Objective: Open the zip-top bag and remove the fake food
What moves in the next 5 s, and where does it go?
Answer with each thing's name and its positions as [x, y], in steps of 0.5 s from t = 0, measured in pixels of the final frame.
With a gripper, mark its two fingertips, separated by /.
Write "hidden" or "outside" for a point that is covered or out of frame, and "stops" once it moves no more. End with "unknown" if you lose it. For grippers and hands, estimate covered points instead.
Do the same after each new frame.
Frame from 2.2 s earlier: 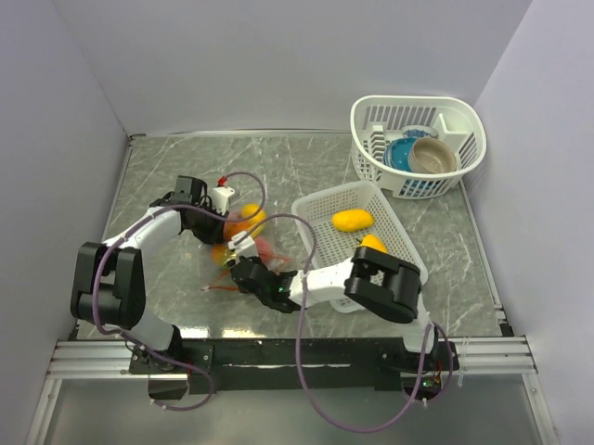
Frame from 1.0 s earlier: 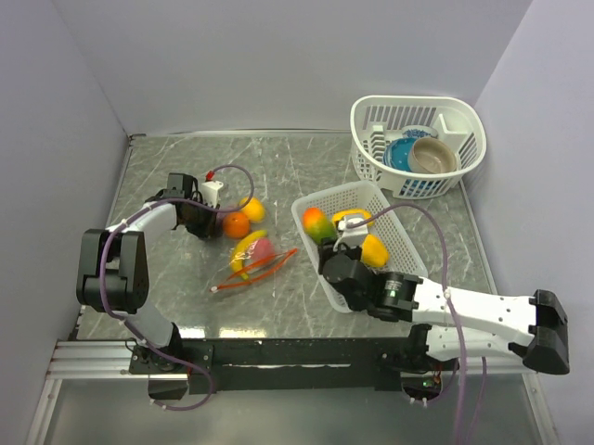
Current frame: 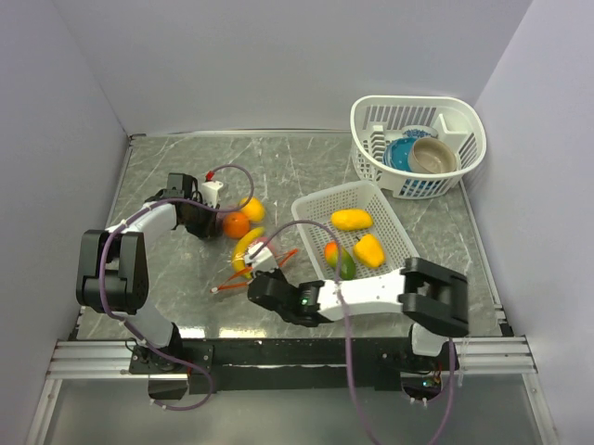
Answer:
clear zip-top bag with red zipper: [244, 246] [244, 243] [239, 236] [238, 235] [238, 236] [238, 236] [237, 236] [237, 237] [241, 244] [241, 247] [239, 251]
pink peach: [263, 249] hidden hidden [241, 240] [243, 241] [242, 241] [242, 241] [242, 243] [247, 254] stops
yellow banana: [242, 249] [242, 248] [229, 244] [223, 241] [224, 241] [225, 240] [224, 240] [224, 242] [229, 252] [232, 255] [228, 260]
orange fruit: [236, 225] [235, 223] [228, 216] [226, 214] [226, 215] [226, 215] [226, 215] [226, 217] [233, 227] [237, 231] [234, 234]
yellow lemon: [251, 210] [251, 208] [243, 200] [240, 198] [241, 199] [241, 199] [241, 199] [241, 200] [245, 206] [249, 209] [242, 213]
purple eggplant: [213, 225] [213, 225] hidden hidden hidden [203, 220] [203, 220] [203, 220] [210, 227] [215, 242] [211, 252]
robot's left gripper: [217, 235]/[217, 235] [216, 236]/[216, 236] [215, 234]/[215, 234] [214, 233]/[214, 233] [213, 233]/[213, 233] [212, 206]/[216, 208] [204, 202]/[215, 204] [213, 202]/[213, 202] [217, 204]/[217, 204] [223, 214]/[223, 214] [223, 229]/[223, 229]
robot's right gripper: [265, 281]/[265, 281] [244, 264]/[270, 251] [233, 252]/[259, 240] [252, 260]/[263, 254] [251, 259]/[269, 251] [248, 267]/[270, 257] [246, 268]/[269, 258] [245, 269]/[267, 259] [254, 274]/[275, 264] [255, 276]/[280, 265] [242, 272]/[268, 259]

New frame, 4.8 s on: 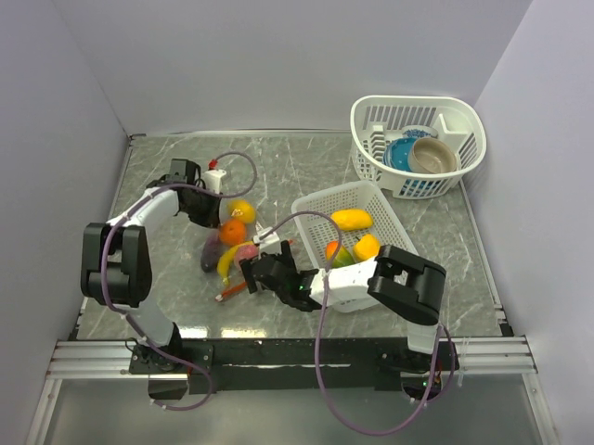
pink peach: [246, 256] [241, 260] [240, 266] [239, 270] [239, 270] hidden hidden hidden hidden [317, 227] [317, 227]
robot's left gripper: [220, 227]/[220, 227] [227, 235]/[227, 235] [227, 236]/[227, 236] [226, 237]/[226, 237] [226, 237]/[226, 237] [226, 238]/[226, 238] [226, 238]/[226, 238] [221, 233]/[221, 233] stops
robot's right gripper: [248, 273]/[274, 261] [234, 269]/[261, 255] [232, 286]/[256, 271] [230, 292]/[254, 276] [236, 284]/[262, 268] [227, 281]/[250, 266] [242, 286]/[264, 272] [288, 245]/[313, 238] [304, 233]/[336, 229] [266, 266]/[266, 266] [241, 275]/[241, 275]

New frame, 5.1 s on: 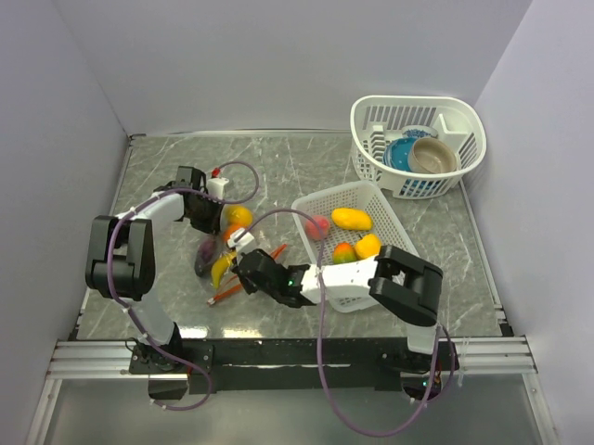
clear zip-top bag with red zipper: [236, 254] [236, 253] [235, 253] [233, 251] [230, 248] [230, 250] [229, 255] [237, 242] [244, 241] [247, 247] [249, 251]
shallow white perforated basket: [358, 245] [358, 245] [358, 245] [358, 245] [358, 245] [358, 245] [358, 245] [358, 245] [380, 238] [388, 236] [388, 236]
red-green mango: [345, 261] [345, 261] [345, 261] [345, 261] [345, 261] [345, 261] [346, 261] [346, 261] [369, 258] hidden hidden
pink peach: [317, 227] [317, 227] [317, 227] [317, 227] [317, 227] [317, 227] [317, 227] [317, 227] [335, 229] hidden hidden
yellow banana: [226, 262] [226, 261] [226, 261] [222, 264] [223, 264] [221, 268] [226, 276] [261, 262] [313, 249] hidden hidden
orange fruit: [236, 236] [235, 237] [235, 236] [232, 236] [232, 233] [231, 236] [233, 244] [237, 235] [241, 231] [248, 238] [256, 247]
yellow lemon: [239, 216] [237, 216] [237, 216] [233, 215] [231, 216] [231, 216] [238, 222] [236, 215] [233, 210] [240, 216] [249, 226]
purple eggplant: [205, 256] [204, 256] [204, 256] [204, 256] [205, 255] [202, 256] [200, 257] [215, 253] [229, 248] [234, 253] [239, 261]
yellow mango: [352, 220] [352, 220] [352, 220] [352, 220] [352, 220] [352, 220] [352, 220] [352, 220] [362, 215] [367, 214] [368, 213]
yellow bell pepper: [369, 250] [369, 250] [369, 250] [369, 250] [369, 250] [369, 250] [369, 250] [369, 250] [388, 242] [397, 237] [398, 236]
robot's left gripper: [220, 233]/[220, 233] [218, 233]/[218, 233] [218, 233]/[218, 233] [217, 234]/[217, 234] [217, 235]/[217, 235] [217, 235]/[217, 235] [217, 236]/[217, 236] [216, 234]/[216, 234] [215, 227]/[215, 227] [220, 213]/[220, 213] [228, 214]/[228, 214]
robot's right gripper: [241, 273]/[241, 273] [248, 266]/[248, 266] [247, 270]/[247, 270] [231, 269]/[250, 253] [231, 254]/[250, 237] [231, 265]/[247, 250] [242, 284]/[247, 278] [274, 273]/[282, 267] [333, 274]/[343, 273] [345, 239]/[356, 241] [357, 242]/[388, 250]

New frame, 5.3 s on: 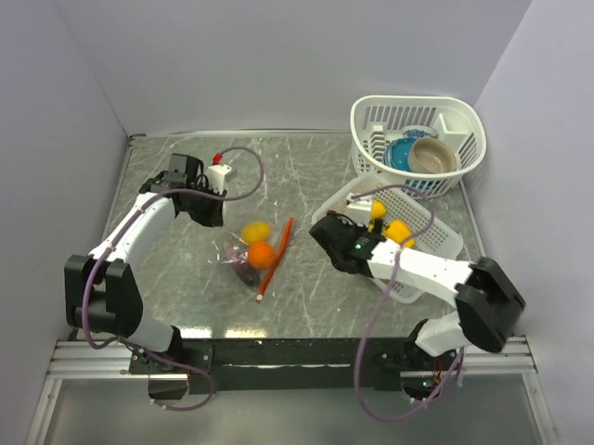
clear zip-top bag with red zipper: [251, 255] [246, 252] [232, 246] [224, 243] [224, 243] [224, 244] [227, 245] [231, 246] [232, 247] [231, 252] [231, 256]
shallow white perforated basket: [388, 236] [372, 241] [365, 242] stops
orange fruit: [261, 254] [258, 253] [245, 248] [236, 245] [236, 245] [236, 246] [238, 248] [239, 249] hidden hidden [292, 234]
yellow lemon: [255, 233] [253, 232] [241, 228] [232, 225] [231, 225] [231, 225] [240, 226] [246, 231] [250, 237] [249, 243] [248, 248]
purple eggplant: [242, 267] [235, 265] [220, 261] [212, 260] [214, 261] [214, 261] [213, 259] [211, 258] [209, 259] [211, 262] [213, 263]
yellow mango: [368, 212] hidden [329, 225] stops
yellow bell pepper: [399, 235] [381, 234] [373, 235] stops
robot's left gripper: [223, 224]/[223, 224] [218, 237]/[218, 237] [200, 234]/[200, 234] [187, 232]/[192, 235] [201, 227]/[201, 227] [215, 229]/[215, 229] [220, 231]/[220, 231] [228, 232]/[228, 232] [234, 240]/[234, 240] [227, 241]/[227, 241] [221, 235]/[221, 235]
robot's right gripper: [339, 234]/[369, 239] [311, 241]/[339, 241] [279, 242]/[309, 236] [245, 263]/[267, 251] [244, 247]/[264, 236] [250, 253]/[268, 241] [253, 262]/[270, 248] [238, 267]/[261, 248] [226, 268]/[247, 250] [246, 275]/[266, 260] [280, 245]/[305, 236]

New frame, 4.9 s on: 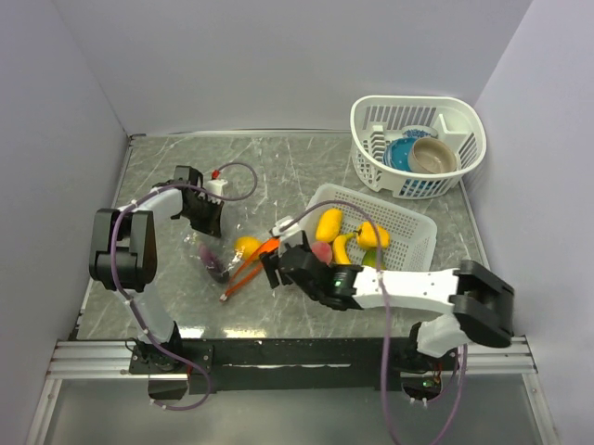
orange fruit: [272, 248] [325, 219] [333, 229] [332, 230] [332, 230] [332, 230] [332, 230] [332, 230] [332, 230] [332, 230] hidden
yellow lemon: [248, 248] [249, 248] [249, 248] [249, 248] [249, 248] hidden hidden hidden hidden [299, 227] [342, 234]
yellow mango: [329, 225] hidden [340, 220] stops
robot's left gripper: [221, 236]/[221, 236] [224, 232]/[224, 232] [237, 230]/[237, 230] [240, 230]/[240, 230] [241, 231]/[241, 231] [245, 233]/[245, 233] [249, 241]/[249, 241] [251, 248]/[251, 248] [241, 244]/[241, 244] [237, 237]/[237, 237] [189, 229]/[189, 229]
robot's right gripper: [266, 265]/[289, 252] [314, 232]/[345, 229] [261, 258]/[290, 244] [252, 273]/[268, 262] [251, 266]/[270, 253] [246, 267]/[270, 250] [241, 262]/[266, 245] [238, 263]/[261, 247] [251, 267]/[271, 254] [293, 233]/[317, 227] [299, 233]/[331, 227]

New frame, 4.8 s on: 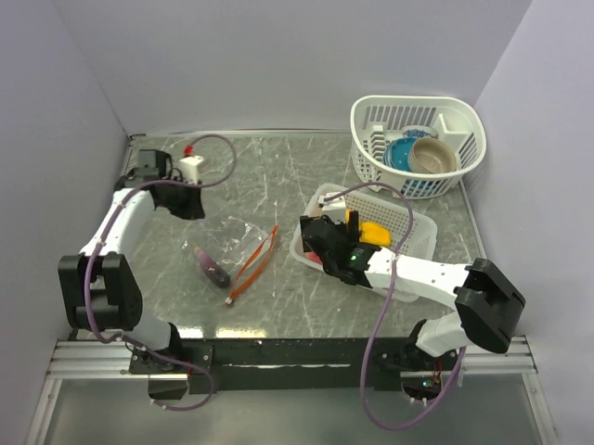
clear zip-top bag with red zipper: [232, 256] [232, 256] [233, 257] [236, 259] [236, 260] [225, 265] [216, 266] [227, 266] [238, 265] stops
red-green mango: hidden [381, 264] [389, 262] stops
yellow lemon: [343, 222] [342, 261] stops
purple eggplant: [213, 267] [213, 266] [214, 266] [214, 267] [211, 268] [200, 271] [194, 273] [204, 270] [216, 267] stops
robot's left gripper: [206, 216]/[206, 216] [186, 242]/[186, 242] [193, 241]/[193, 241] [195, 239]/[195, 239] [197, 239]/[197, 239] [203, 244]/[203, 244] [207, 251]/[207, 251] [177, 226]/[177, 226] [200, 246]/[200, 246] [216, 255]/[216, 255] [210, 263]/[210, 263]
robot's right gripper: [312, 233]/[344, 229] [266, 254]/[291, 242] [250, 270]/[270, 256] [242, 280]/[260, 265] [228, 289]/[251, 269] [208, 282]/[233, 263] [202, 282]/[226, 263] [225, 282]/[251, 267] stops

